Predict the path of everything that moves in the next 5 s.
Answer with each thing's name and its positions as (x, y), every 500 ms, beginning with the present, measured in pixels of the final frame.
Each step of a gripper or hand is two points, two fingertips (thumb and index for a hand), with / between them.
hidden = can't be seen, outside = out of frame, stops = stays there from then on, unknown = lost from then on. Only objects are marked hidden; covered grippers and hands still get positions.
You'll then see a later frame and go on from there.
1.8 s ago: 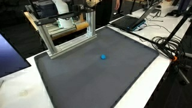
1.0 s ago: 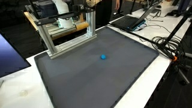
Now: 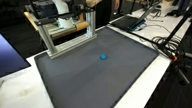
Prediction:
gripper: outside outside (78, 1)/outside (76, 6)/(87, 5) (76, 8)/(86, 7) (75, 9)/(85, 7) (75, 9)/(85, 8) (77, 10)/(83, 10) (77, 10)/(83, 10) (76, 10)/(84, 9) (78, 10)/(83, 9)

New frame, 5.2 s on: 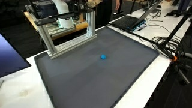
wooden roller: (81, 22) (82, 21) (86, 20) (93, 23) (99, 28) (101, 31) (103, 37) (104, 44) (105, 49) (105, 51) (105, 52)
human hand: (116, 7)/(116, 10) (116, 7)/(116, 10) (117, 6)/(117, 9) (120, 2)/(124, 3) (121, 2)/(124, 4) (116, 6)/(116, 9) stops
gripper: (78, 10)/(83, 9) (78, 7)/(83, 7) (82, 5)/(88, 5) (90, 5)/(96, 5) (96, 12)/(102, 12) (97, 13)/(103, 12) (100, 22)/(106, 21) (103, 32)/(108, 30) (102, 37)/(108, 36) (103, 39)/(108, 38) (103, 40)/(108, 38)

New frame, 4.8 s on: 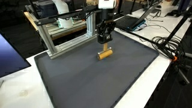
wooden roller: (105, 52) (104, 52) (104, 52) (105, 53) (106, 54) (104, 52) (100, 51) (101, 52) (104, 53) (106, 55) (106, 55)
gripper: (103, 40)/(108, 38) (102, 40)/(107, 38) (102, 40)/(107, 38) (103, 41)/(108, 39) (104, 42)/(109, 40) (103, 41)/(107, 39) (100, 41)/(105, 39) (101, 41)/(106, 39) (103, 42)/(108, 40) (105, 43)/(109, 41) (105, 44)/(110, 42)

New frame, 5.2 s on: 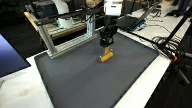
wooden roller: (106, 55) (105, 54) (104, 53) (101, 52) (99, 50) (100, 43) (102, 35) (104, 29) (104, 29) (103, 36) (102, 42)
gripper: (105, 43)/(110, 41) (104, 42)/(109, 40) (104, 42)/(108, 40) (103, 41)/(107, 39) (99, 41)/(104, 39) (98, 31)/(102, 28) (103, 11)/(104, 9) (106, 12)/(105, 10) (107, 13)/(105, 11) (107, 19)/(104, 17) (109, 33)/(105, 30)

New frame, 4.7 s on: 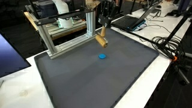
wooden roller: (102, 38) (103, 44) (103, 49) (103, 53) (102, 54) (101, 55) (102, 54) (105, 52) (105, 51) (103, 53) (101, 54)
gripper: (107, 24)/(104, 21) (109, 36)/(105, 33) (108, 41)/(103, 38) (109, 41)/(104, 38) (109, 41)/(104, 39) (106, 43)/(102, 40) (108, 42)/(103, 40) (111, 40)/(106, 38) (111, 41)/(106, 38) (107, 42)/(103, 39) (106, 42)/(102, 39)

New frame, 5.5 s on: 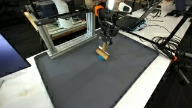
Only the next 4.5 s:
wooden roller: (103, 52) (103, 52) (99, 55) (101, 53) (106, 50) (105, 51) (105, 51) (104, 50) (104, 49) (103, 49)
gripper: (109, 41)/(104, 38) (109, 41)/(105, 38) (105, 43)/(101, 40) (107, 42)/(103, 39) (112, 40)/(107, 37) (111, 40)/(106, 37) (111, 40)/(106, 37) (110, 40)/(106, 38) (109, 40)/(105, 37) (108, 37)/(104, 34)

